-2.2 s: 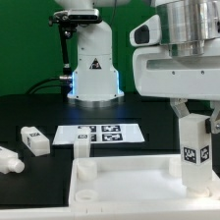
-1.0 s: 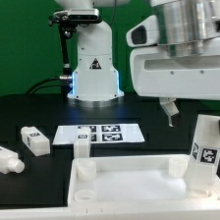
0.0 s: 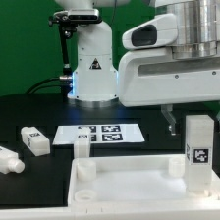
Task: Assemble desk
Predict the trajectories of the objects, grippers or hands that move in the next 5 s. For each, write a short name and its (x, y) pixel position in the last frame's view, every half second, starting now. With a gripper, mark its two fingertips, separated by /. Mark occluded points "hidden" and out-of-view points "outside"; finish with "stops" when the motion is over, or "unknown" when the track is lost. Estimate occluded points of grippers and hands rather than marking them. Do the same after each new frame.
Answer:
gripper: (177, 133)/(217, 131) (188, 131)/(208, 133) (193, 130)/(207, 134) (203, 131)/(207, 137) (186, 131)/outside (175, 135)/outside (189, 134)/(211, 134) (193, 133)/(209, 137) (200, 133)/(212, 139) (192, 131)/outside (188, 127)/outside

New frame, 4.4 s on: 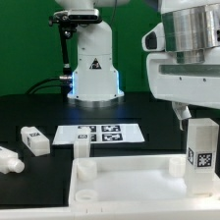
gripper: (191, 131)/outside (189, 126)/outside (185, 129)/outside (192, 136)/outside (198, 135)/(218, 139) (213, 138)/outside (203, 137)/outside (185, 138)/outside (181, 143)/outside (191, 142)/(213, 143) (198, 141)/(210, 147)

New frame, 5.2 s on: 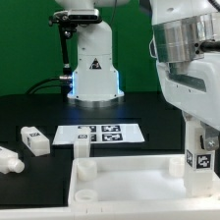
gripper: (199, 140)/(209, 147) (185, 138)/outside (178, 142)/outside (193, 143)/outside (190, 142)/(212, 144) (194, 140)/(209, 145) (203, 141)/(204, 147) (202, 138)/(203, 150) (212, 100)/(218, 110) (186, 101)/(202, 108) (161, 108)/(188, 112)

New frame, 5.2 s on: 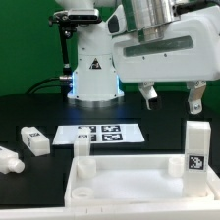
gripper: (158, 109)/(190, 112) (110, 122)/(149, 120) (99, 128)/(139, 122) (75, 142)/(113, 137) (70, 142)/(106, 139) (70, 142)/(106, 139) (77, 140)/(112, 136) (82, 133)/(117, 127) (80, 134)/(114, 129) (71, 139)/(105, 134) (69, 142)/(102, 140)

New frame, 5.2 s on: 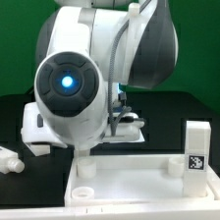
white desk leg: (82, 144) (82, 144) (84, 137) (91, 112) (84, 111) (77, 111) (71, 112) (71, 117) (71, 123) (77, 137) (82, 151)
gripper: (69, 142)/(102, 140) (68, 146)/(95, 146) (76, 145)/(89, 144) (84, 116)/(100, 115) (83, 113)/(99, 111) (71, 109)/(89, 107) (53, 96)/(73, 95) (71, 102)/(91, 101) (69, 105)/(90, 105) (60, 111)/(81, 110) (71, 128)/(93, 127)

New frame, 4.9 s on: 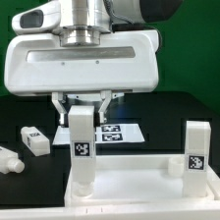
white desk leg: (196, 161) (194, 160) (192, 159) (192, 159) (192, 159) (192, 159) (191, 154) (191, 150) stops
white desk leg: (82, 150) (81, 155) (80, 158) (82, 157) (82, 157) (79, 157) (83, 160) (88, 162) stops
white desk top: (140, 181) (138, 180) (136, 179) (136, 179) (136, 179) (136, 179) (133, 178) (131, 178) stops
gripper: (71, 126)/(92, 126) (69, 134)/(90, 134) (69, 137)/(90, 137) (60, 136)/(106, 134) (62, 137)/(108, 132) (59, 139)/(89, 138) (68, 139)/(85, 141) (83, 141)/(87, 148) (82, 140)/(89, 150) (76, 136)/(109, 144) (66, 142)/(106, 140)

